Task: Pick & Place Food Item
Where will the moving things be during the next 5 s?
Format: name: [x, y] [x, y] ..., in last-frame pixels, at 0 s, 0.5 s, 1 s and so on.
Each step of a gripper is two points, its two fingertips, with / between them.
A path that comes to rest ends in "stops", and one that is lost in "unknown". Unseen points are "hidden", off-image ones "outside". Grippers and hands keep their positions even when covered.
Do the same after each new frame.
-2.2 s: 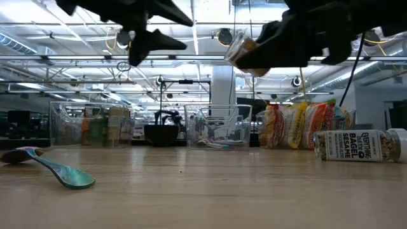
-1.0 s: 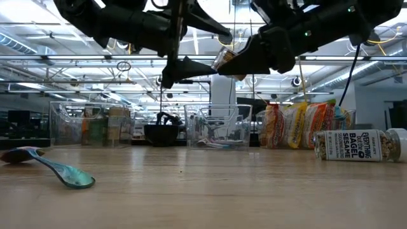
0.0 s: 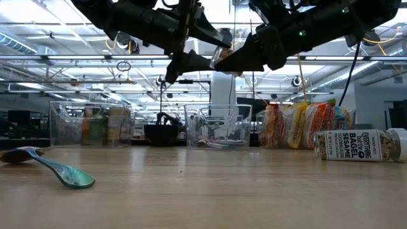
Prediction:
clear jar of brown spice: [227, 62] [226, 61] [225, 60] [225, 58] [220, 39] [214, 13] [213, 6] [216, 11] [222, 15] [222, 21] [220, 28]
robot's left gripper: [223, 68]/[231, 47] [222, 70]/[233, 41] [223, 67]/[230, 48] [225, 64]/[230, 47] [223, 55]/[226, 38] [213, 19]/outside [213, 12]/outside [214, 16]/outside [219, 33]/[222, 18] [220, 30]/[222, 15] [217, 40]/[220, 26]
robot's right gripper: [215, 65]/[218, 64] [213, 62]/[216, 61] [213, 62]/[216, 61] [212, 62]/[216, 60] [220, 53]/[224, 45] [227, 39]/[234, 33] [222, 40]/[226, 40] [216, 36]/[216, 36] [219, 31]/[219, 31] [224, 29]/[225, 29] [230, 23]/[237, 18]

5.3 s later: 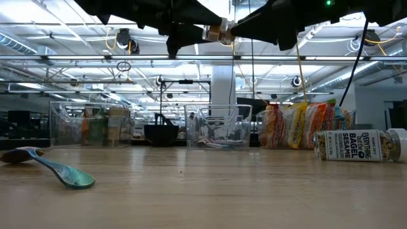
clear jar of brown spice: [219, 32] [219, 31] [218, 31] [217, 32] [217, 33] [217, 33] [218, 35] [216, 43] [213, 52] [228, 85] [284, 136]
robot's left gripper: [218, 38]/[221, 24] [218, 37]/[220, 21] [218, 38]/[219, 21] [217, 40]/[219, 23] [217, 41]/[219, 24] [217, 41]/[219, 20] [216, 44]/[217, 22] [211, 35]/[208, 13] [212, 67]/[209, 41] [212, 82]/[212, 58] [205, 80]/[205, 76]
robot's right gripper: [230, 30]/[237, 24] [227, 32]/[233, 23] [221, 37]/[225, 26] [221, 36]/[225, 26] [221, 35]/[224, 27] [222, 35]/[224, 27] [222, 39]/[225, 31] [223, 45]/[223, 36] [219, 51]/[217, 42] [221, 55]/[219, 46] [226, 63]/[226, 61]

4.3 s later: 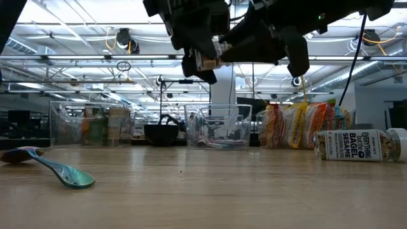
clear jar of brown spice: [214, 55] [249, 128] [335, 146] [339, 147] [339, 147] [339, 147] [341, 147] [345, 147] [348, 148] [352, 148] [356, 148]
robot's left gripper: [213, 83]/[212, 60] [213, 80]/[212, 68] [205, 83]/[204, 79] [199, 93]/[195, 81] [201, 118]/[198, 107] [237, 102]/[236, 78] [245, 85]/[248, 56] [252, 77]/[258, 47] [252, 78]/[258, 47] stops
robot's right gripper: [221, 54]/[219, 45] [221, 53]/[220, 48] [236, 64]/[235, 60] [256, 67]/[253, 55] [298, 80]/[285, 81] [341, 112]/[326, 117] [345, 126]/[333, 126] [359, 146]/[347, 144] [360, 147]/[348, 145] [372, 159]/[359, 157] [377, 164]/[363, 161]

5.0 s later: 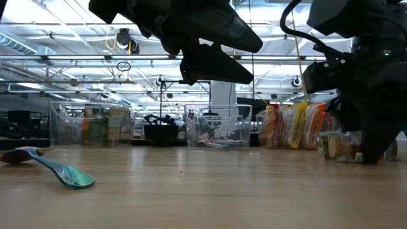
clear jar of brown spice: [356, 148] [321, 140] [280, 89] [240, 39] [233, 28] [233, 26] [232, 25] [232, 26] [231, 28] [229, 31] [213, 37]
robot's left gripper: [250, 80]/[257, 49] [248, 63]/[254, 31] outside [204, 17]/[208, 1] [231, 25]/[235, 3] [230, 30]/[234, 8] [231, 26]/[235, 8] [231, 25]/[234, 10] [233, 22]/[235, 7] [230, 28]/[233, 15] [218, 35]/[222, 26]
robot's right gripper: [377, 164]/[363, 161] [332, 150]/[320, 150] [236, 77]/[235, 84] [218, 33]/[219, 43] [220, 24]/[219, 35] [219, 21]/[218, 33] [218, 22]/[218, 33] [218, 23]/[218, 34] [218, 20]/[218, 35] [218, 23]/[219, 36] [216, 28]/[218, 42]

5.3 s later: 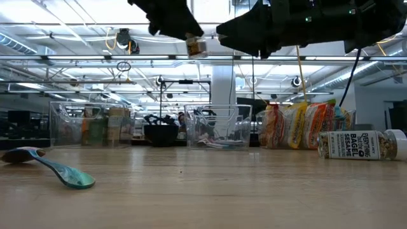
clear jar of brown spice: [195, 42] [150, 57] [111, 81] [103, 109] [104, 123] [107, 131] [110, 135] [113, 137] stops
robot's left gripper: [199, 39]/[204, 34] [157, 50]/[164, 48] [113, 80]/[121, 78] [102, 108]/[112, 106] [103, 117]/[113, 114] [107, 129]/[117, 128] [105, 130]/[122, 128] [117, 114]/[131, 110] [134, 79]/[141, 73] [137, 32]/[133, 16] [151, 40]/[149, 24]
robot's right gripper: [215, 33]/[220, 44] [216, 36]/[221, 46] [215, 37]/[221, 47] [214, 40]/[221, 50] [214, 38]/[220, 49] [214, 41]/[220, 51] [214, 42]/[220, 52] [214, 43]/[220, 52] [214, 46]/[220, 55] [214, 46]/[220, 57] outside

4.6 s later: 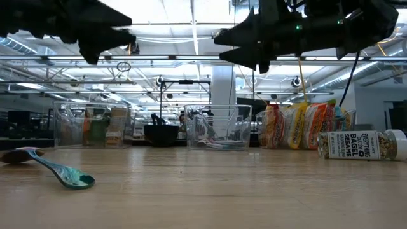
iridescent green spoon: [58, 169] [58, 169] [58, 169] [58, 169] [58, 169] [58, 169] [58, 169] [58, 169] [54, 170] [90, 136] [135, 94]
copper-toned spoon: [21, 155] [21, 155] [21, 155] [21, 155] [21, 155] [21, 155] [21, 155] [21, 155] [13, 155] [54, 128] [107, 95]
robot's left gripper: [137, 36]/[132, 20] [152, 43]/[151, 27] [158, 48]/[159, 33] [160, 33]/[157, 19] [127, 21]/outside [70, 33]/[22, 5] [58, 128]/[8, 130] [64, 143]/[24, 144] [51, 175]/[4, 187] [51, 167]/[48, 168] [124, 83]/[124, 83]
robot's right gripper: [214, 43]/[220, 57] outside outside/[268, 7] [248, 23]/[246, 37] [185, 53]/[184, 64] [191, 77]/[194, 84] [203, 95]/[204, 100] [208, 102]/[209, 107] [210, 106]/[212, 111] [210, 105]/[212, 111] [228, 44]/[223, 54]

